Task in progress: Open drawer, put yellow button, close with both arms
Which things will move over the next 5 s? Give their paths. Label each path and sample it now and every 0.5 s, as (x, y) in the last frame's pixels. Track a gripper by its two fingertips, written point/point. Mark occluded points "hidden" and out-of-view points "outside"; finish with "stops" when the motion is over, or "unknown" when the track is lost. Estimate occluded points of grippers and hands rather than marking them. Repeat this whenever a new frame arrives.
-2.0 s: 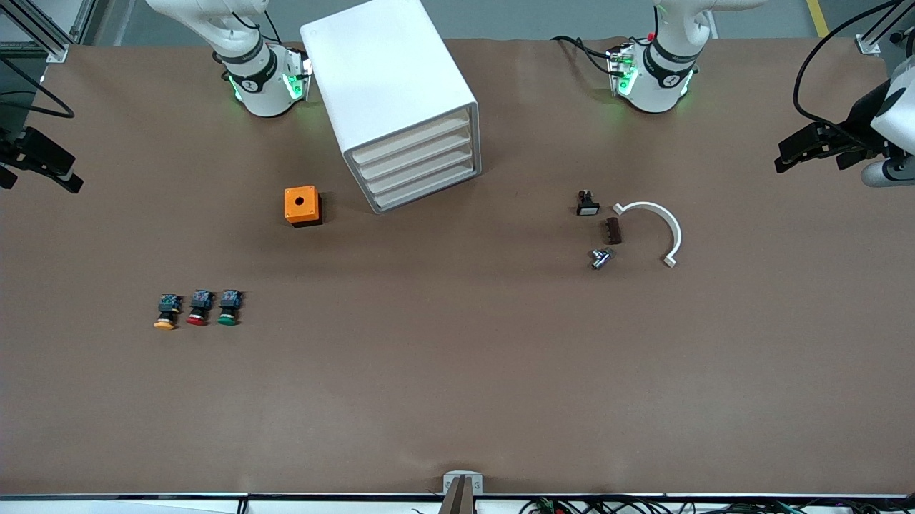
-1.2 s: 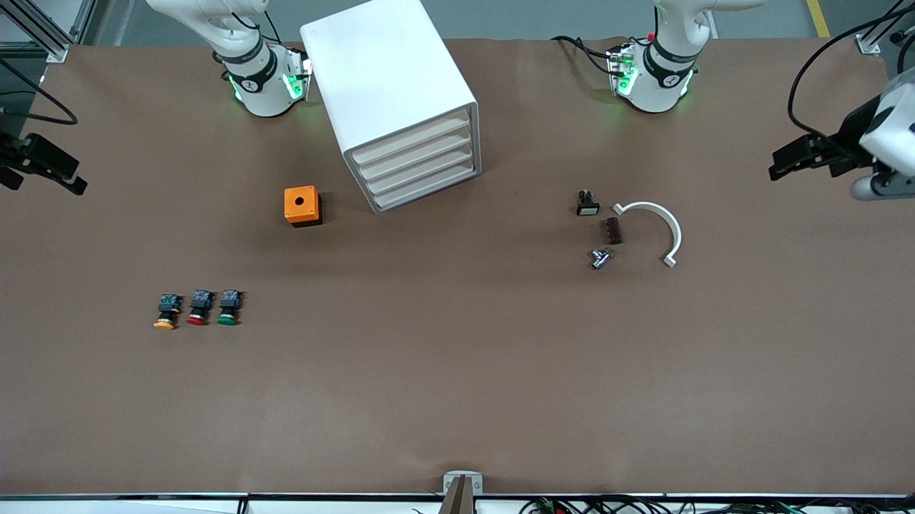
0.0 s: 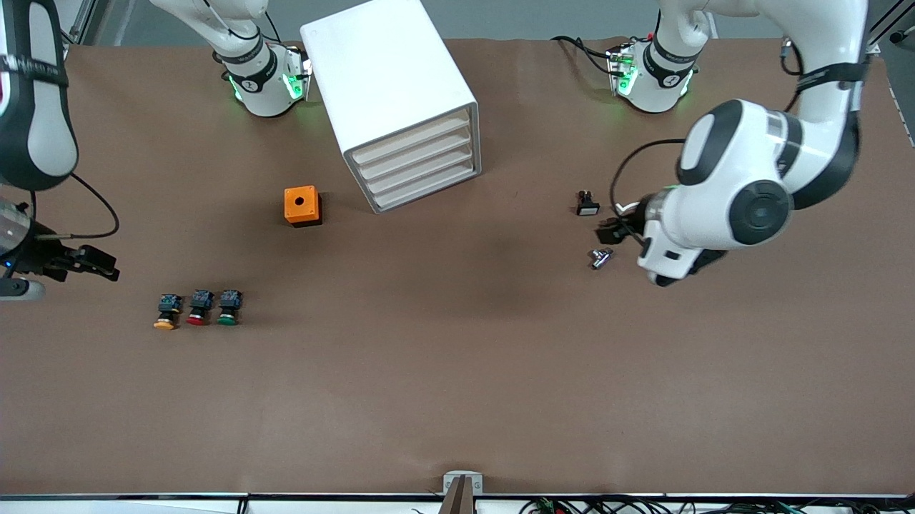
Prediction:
yellow push button: (167, 311) (167, 311) (167, 311) (167, 311) (167, 311) (167, 311) (165, 311) (161, 305) (174, 293) (201, 273) (266, 242)
white drawer: (390, 84) (390, 84) (390, 84) (390, 84) (390, 84) (390, 84) (390, 84) (390, 85) (395, 95) (408, 126) (412, 137)
robot's left gripper: (604, 229)/(644, 208) (544, 220)/(570, 182) (508, 209)/(520, 170) (489, 193)/(494, 160) (471, 170)/(475, 142) (454, 147)/(456, 127) (441, 123)/(442, 110) (440, 117)/(440, 112) (442, 127)/(443, 122) (459, 159)/(460, 153) (468, 176)/(469, 170)
robot's right gripper: (69, 276)/(117, 276) (90, 300)/(134, 298) (130, 298)/(169, 297) (147, 298)/(183, 298) (155, 299)/(184, 299) (162, 302)/(178, 301) (161, 303)/(177, 302) (156, 293)/(173, 292) (171, 277)/(189, 279) (200, 253)/(218, 258) (271, 223)/(288, 233)

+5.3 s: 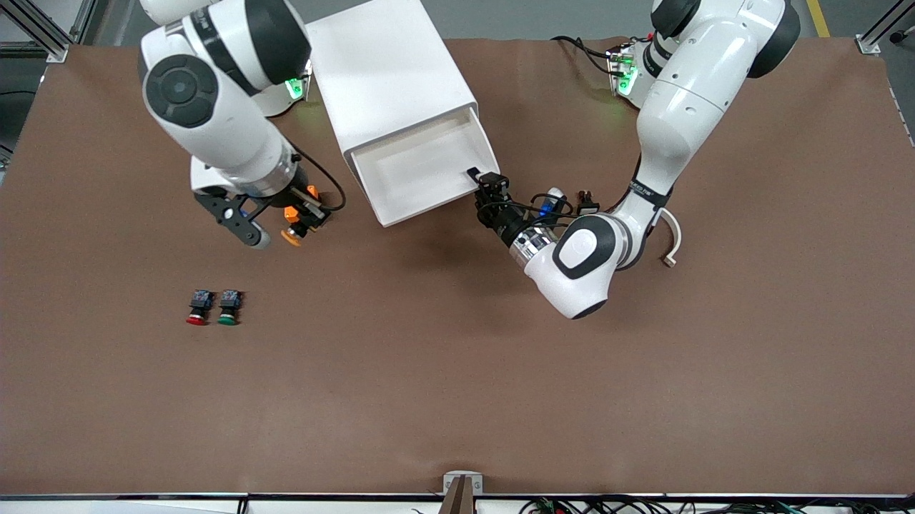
yellow push button: (300, 226) (349, 207) (398, 190) (416, 189) (423, 193) (428, 195) (429, 193) (429, 193) (427, 189) (419, 174) (409, 157)
white drawer: (415, 143) (415, 143) (415, 143) (415, 143) (415, 143) (415, 143) (415, 143) (415, 143) (413, 138) (406, 123) (398, 104)
robot's left gripper: (468, 178)/(470, 169) (469, 200)/(478, 169) (471, 220)/(491, 182) (483, 234)/(512, 198) (483, 253)/(516, 223) (472, 255)/(508, 230) (467, 257)/(504, 235) (448, 248)/(486, 229) (428, 219)/(467, 203) (421, 197)/(458, 180) (412, 182)/(447, 163)
robot's right gripper: (309, 206)/(324, 219) (356, 179)/(369, 194) (407, 168)/(418, 183) (436, 177)/(444, 192) (432, 174)/(447, 198) (400, 177)/(421, 212) (301, 201)/(332, 234) (194, 225)/(234, 247) (123, 230)/(170, 238) (74, 202)/(130, 206) (65, 190)/(124, 196)

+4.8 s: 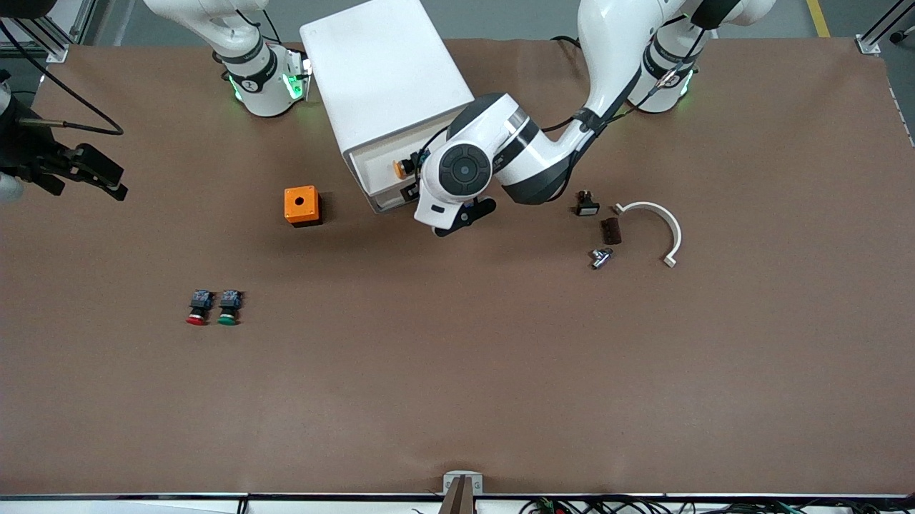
yellow push button: (413, 164) (405, 148) (400, 140) stops
white drawer: (402, 113) (395, 94) (390, 84) stops
robot's left gripper: (415, 189)/(452, 170) (407, 174)/(442, 155) (403, 164)/(439, 145) (404, 163)/(439, 145) (403, 160)/(437, 141) (406, 169)/(440, 148) (455, 224)/(492, 200) (559, 225)/(604, 210) (657, 197)/(708, 191) (755, 148)/(809, 149) (767, 161)/(823, 160)

